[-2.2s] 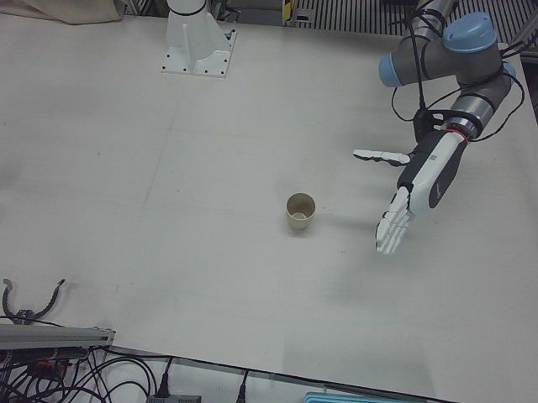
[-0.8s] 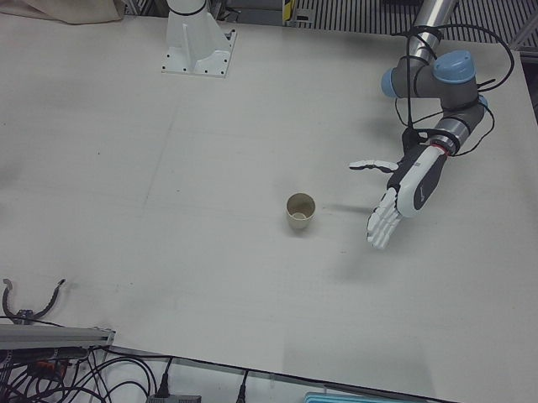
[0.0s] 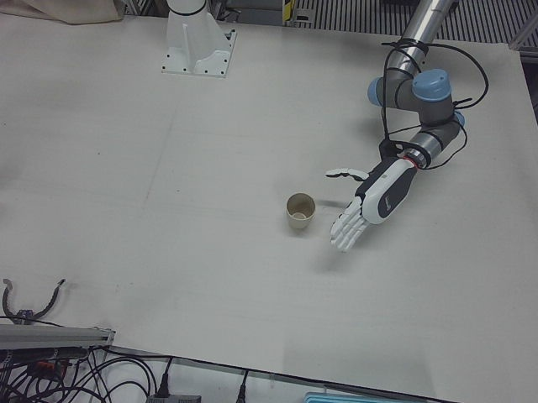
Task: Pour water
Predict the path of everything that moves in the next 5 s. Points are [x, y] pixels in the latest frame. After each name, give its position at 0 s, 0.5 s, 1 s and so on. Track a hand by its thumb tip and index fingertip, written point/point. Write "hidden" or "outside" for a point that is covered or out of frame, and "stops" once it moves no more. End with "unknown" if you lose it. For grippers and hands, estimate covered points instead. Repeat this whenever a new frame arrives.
right robot hand: [326, 174]/[331, 239] [316, 176]/[319, 241] [306, 179]/[307, 242] [297, 182]/[296, 244] [296, 184]/[294, 246] [294, 187]/[292, 248] [293, 189]/[290, 249] [292, 189]/[289, 249] [291, 190]/[287, 248] [291, 191]/[285, 244] [292, 193]/[281, 234]

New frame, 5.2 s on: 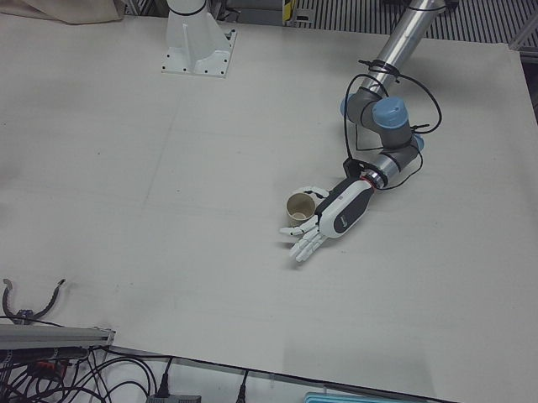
beige cup: [300, 210] [295, 207] [291, 204] [285, 200] [278, 192] [270, 185] [268, 182] [270, 183] [272, 183] stops
right robot hand: [292, 194]/[280, 231] [288, 190]/[276, 224] [284, 187]/[272, 216] [279, 182]/[267, 209] [271, 174]/[260, 203] [264, 166]/[252, 196] [261, 162]/[249, 193] [263, 163]/[252, 194] [266, 164]/[254, 194] stops

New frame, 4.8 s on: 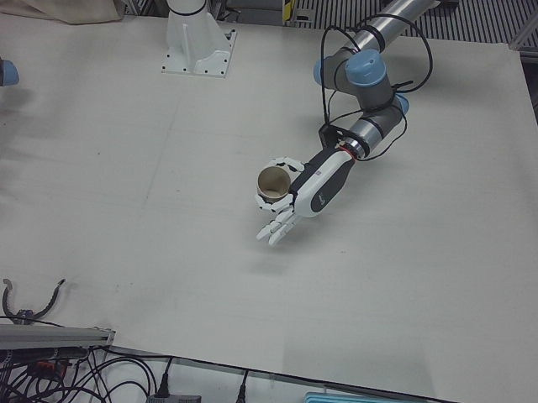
beige cup: [274, 185] [274, 185] [274, 185] [274, 185] [274, 185] [274, 185] [275, 185] [271, 185] [259, 182] [246, 178] [213, 169]
right robot hand: [267, 165]/[256, 196] [267, 165]/[256, 196] [267, 165]/[256, 196] [267, 165]/[256, 196] [267, 165]/[256, 196] [267, 166]/[257, 196] [268, 166]/[257, 196] [265, 165]/[254, 196] [252, 162]/[240, 192] [240, 158]/[226, 189] [208, 149]/[192, 179]

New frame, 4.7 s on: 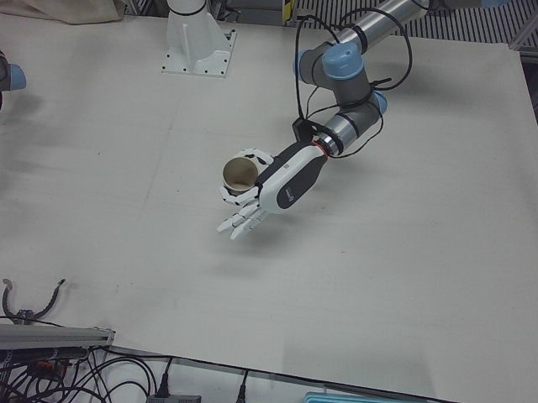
beige cup: [241, 177] [195, 165] [151, 149] [109, 125] [89, 128] [88, 130] [88, 131] [82, 129] [79, 131] [77, 134] [74, 137]
right robot hand: [235, 157]/[221, 187] [192, 145]/[175, 174] [150, 129]/[130, 157] [111, 108]/[88, 134] [92, 113]/[69, 137] [92, 115]/[69, 140] [92, 116]/[69, 141] [87, 114]/[62, 139] [84, 115]/[58, 142] [81, 116]/[54, 146] [78, 118]/[50, 150]

